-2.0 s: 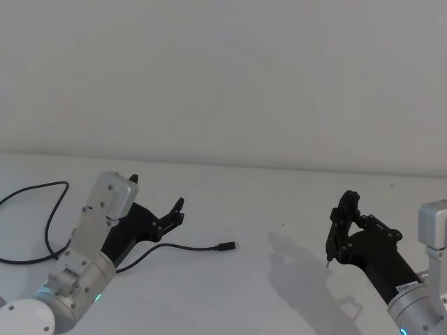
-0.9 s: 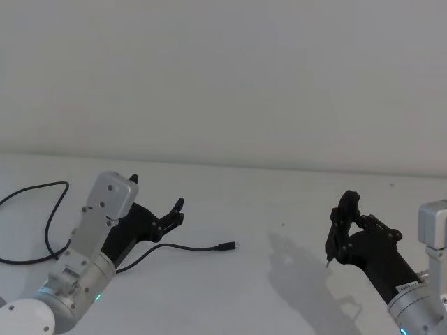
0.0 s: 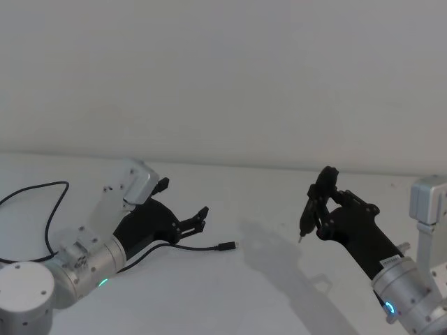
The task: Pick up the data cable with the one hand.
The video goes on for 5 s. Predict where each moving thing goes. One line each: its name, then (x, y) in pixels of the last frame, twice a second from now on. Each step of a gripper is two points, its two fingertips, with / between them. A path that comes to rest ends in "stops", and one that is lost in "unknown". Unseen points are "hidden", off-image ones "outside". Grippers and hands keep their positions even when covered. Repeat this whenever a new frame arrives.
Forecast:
black test pen: (316, 202) (304, 192) (301, 189) stops
robot's left gripper: (165, 174)/(203, 203) (171, 193)/(202, 225) (165, 191)/(197, 222) (165, 202)/(196, 231) (162, 217)/(192, 245) (161, 224)/(190, 251) (159, 229)/(189, 256) (152, 230)/(183, 256) (153, 232)/(184, 256) (150, 233)/(181, 256) (153, 235)/(175, 252)
robot's right gripper: (309, 185)/(322, 181) (296, 174)/(308, 170) (292, 171)/(304, 167) stops

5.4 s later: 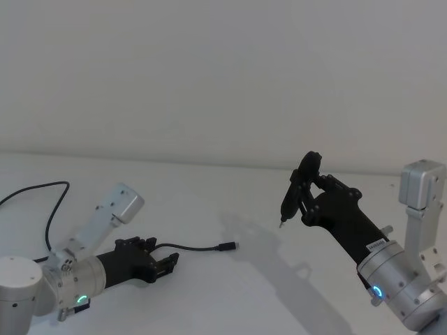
black test pen: (298, 187) (297, 188) (284, 192) (264, 200) (257, 203) (254, 204) (251, 205) (251, 202) (248, 198) (244, 196) (243, 195)
robot's left gripper: (154, 236)/(174, 251) (155, 238)/(172, 250) (156, 239)/(170, 249) (157, 240)/(168, 248) (158, 241)/(166, 247) (159, 242)/(164, 246) stops
robot's right gripper: (291, 170)/(302, 166) (291, 170)/(302, 166) (277, 174)/(289, 170) (255, 183)/(265, 178) (243, 188)/(253, 183) (237, 192)/(247, 187) (242, 190)/(252, 185) (243, 187)/(253, 182) (238, 183)/(248, 178) (234, 181)/(243, 176) (233, 180)/(243, 175)

